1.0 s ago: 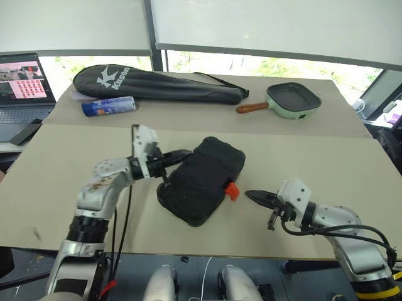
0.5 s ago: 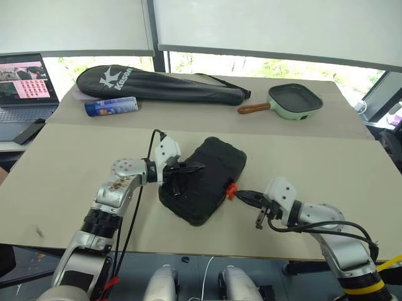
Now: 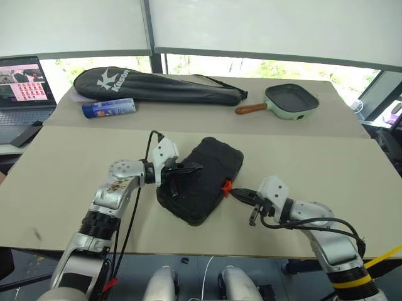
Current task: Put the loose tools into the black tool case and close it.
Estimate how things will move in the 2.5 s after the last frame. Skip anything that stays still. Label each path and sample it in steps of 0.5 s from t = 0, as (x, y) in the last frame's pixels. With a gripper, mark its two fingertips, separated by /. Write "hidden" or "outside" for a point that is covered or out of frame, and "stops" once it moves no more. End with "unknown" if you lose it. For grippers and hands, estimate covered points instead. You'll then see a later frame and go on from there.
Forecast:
black tool case with orange latch: (200, 181) (195, 180) (190, 179) (186, 178) stops
right gripper: (230, 191)/(230, 193) (224, 188)/(224, 190) (219, 185)/(219, 187) (215, 184)/(215, 186) stops

